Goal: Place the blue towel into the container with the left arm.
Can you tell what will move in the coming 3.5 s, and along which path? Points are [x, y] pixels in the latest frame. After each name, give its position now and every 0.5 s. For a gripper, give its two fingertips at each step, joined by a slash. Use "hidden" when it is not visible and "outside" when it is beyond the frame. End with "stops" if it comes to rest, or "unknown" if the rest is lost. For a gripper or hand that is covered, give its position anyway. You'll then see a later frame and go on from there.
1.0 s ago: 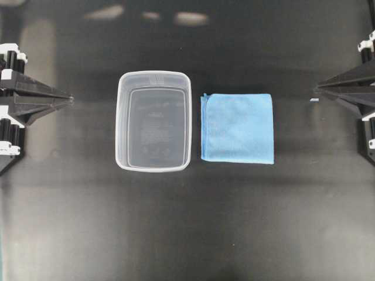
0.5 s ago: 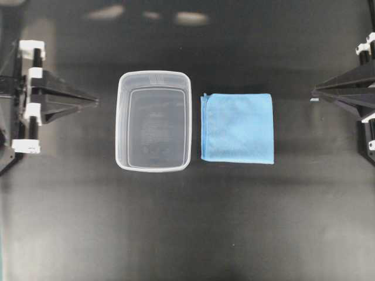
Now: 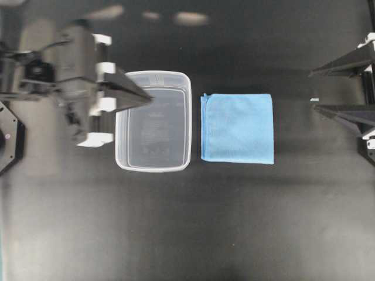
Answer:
blue towel: [237, 128] [237, 128] [237, 128] [237, 129] [235, 128] [209, 114] [155, 108] [153, 103]
robot's left gripper: [150, 94]/[150, 99] [211, 78]/[212, 122] [240, 95]/[242, 132] [242, 109]/[243, 142] [244, 129]/[244, 135] [213, 100]/[213, 106] [160, 99]/[160, 105] [155, 96]/[155, 102]
robot's right gripper: [319, 110]/[314, 67] [320, 113]/[315, 66] [336, 109]/[332, 61] [342, 109]/[337, 62] [344, 109]/[339, 61] [349, 108]/[344, 60] stops

